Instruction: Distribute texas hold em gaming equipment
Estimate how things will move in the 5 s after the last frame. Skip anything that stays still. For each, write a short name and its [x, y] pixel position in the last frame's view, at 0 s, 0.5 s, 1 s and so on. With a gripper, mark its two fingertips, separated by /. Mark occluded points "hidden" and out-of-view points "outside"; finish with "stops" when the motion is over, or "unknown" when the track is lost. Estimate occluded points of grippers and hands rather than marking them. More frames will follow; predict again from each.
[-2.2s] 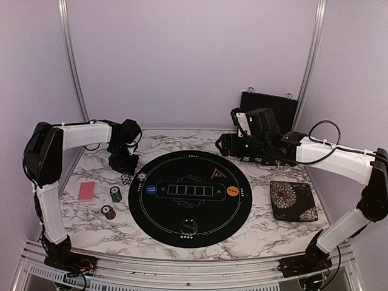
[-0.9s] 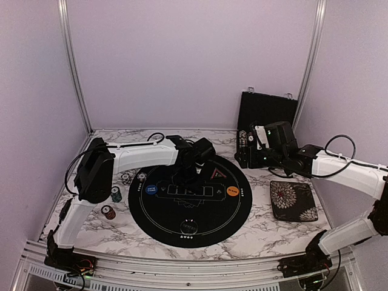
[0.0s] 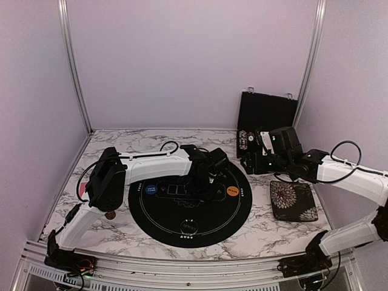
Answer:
left gripper: [199, 198]/[210, 200] [195, 195]/[211, 198] [164, 170]/[179, 171] [135, 165]/[150, 165] [135, 167]/[150, 167] stops
right gripper: [241, 161]/[247, 174] [242, 162]/[248, 175] [221, 165]/[227, 178] [196, 182]/[203, 193] [197, 191]/[203, 201] [198, 193]/[203, 202] [197, 194]/[201, 203] [197, 195]/[201, 204] [201, 197]/[204, 205] [204, 198]/[208, 206] [206, 196]/[209, 205]

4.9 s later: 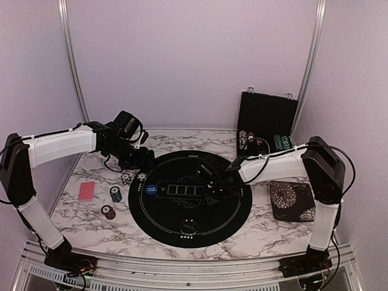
right gripper: [206, 196]/[209, 205] [206, 194]/[209, 203] [209, 190]/[212, 199] [213, 184]/[216, 192] [216, 179]/[219, 187] [220, 177]/[223, 185] [229, 177]/[232, 185] [235, 178]/[238, 186] [237, 179]/[240, 187] stops

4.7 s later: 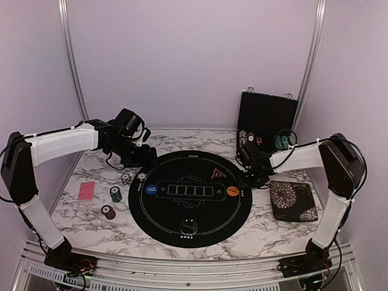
left gripper: [138, 165]/[154, 166] [137, 164]/[153, 165] [136, 163]/[151, 163] [131, 164]/[147, 164] [117, 169]/[133, 169] [117, 174]/[132, 175] [118, 177]/[132, 178] [118, 179]/[132, 180] [119, 180]/[132, 181] stops
right gripper: [238, 179]/[242, 188] [238, 175]/[242, 184] [238, 170]/[243, 181] [236, 165]/[241, 177] [229, 160]/[235, 173] [227, 157]/[232, 170] stops

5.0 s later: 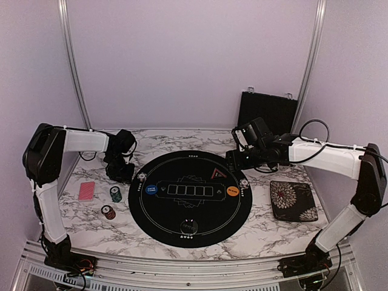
left gripper: [121, 181]/[131, 182] [121, 181]/[131, 182] [121, 181]/[130, 182] [121, 178]/[130, 180] [123, 177]/[133, 179] [136, 184]/[145, 186] [149, 201]/[159, 203] [154, 223]/[165, 226] [157, 235]/[168, 238] [160, 238]/[171, 241] [158, 233]/[171, 236]
right gripper: [226, 159]/[231, 171] [226, 159]/[231, 171] [226, 159]/[231, 171] [226, 159]/[231, 171] [226, 159]/[231, 171] [227, 161]/[232, 173] [230, 165]/[236, 178] [232, 169]/[237, 181] [232, 171]/[237, 183] stops

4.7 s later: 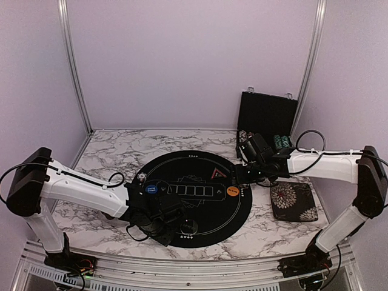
left gripper: [160, 239]/[171, 242] [157, 231]/[171, 234] [155, 222]/[171, 225] [143, 213]/[160, 215] [124, 202]/[141, 204] [106, 191]/[123, 192] [108, 192]/[122, 192] stops
right gripper: [232, 172]/[236, 184] [232, 172]/[236, 184] [232, 172]/[236, 184] [228, 171]/[233, 183] [223, 168]/[228, 180] [218, 165]/[223, 178] stops

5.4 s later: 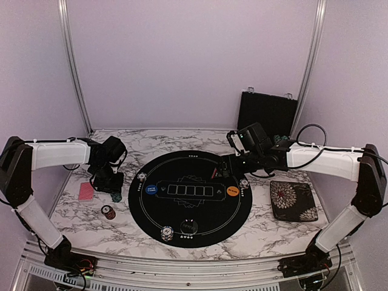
short green poker chip stack: [115, 191] [115, 191] [116, 190] hidden hidden hidden [138, 186] stops
left gripper: [110, 192]/[121, 193] [110, 192]/[121, 193] [110, 191]/[121, 192] [113, 185]/[123, 186] [122, 180]/[131, 181] [128, 181]/[138, 182] [131, 185]/[142, 186] [132, 185]/[143, 187] [131, 183]/[144, 185] [126, 181]/[140, 183] [115, 183]/[130, 184]

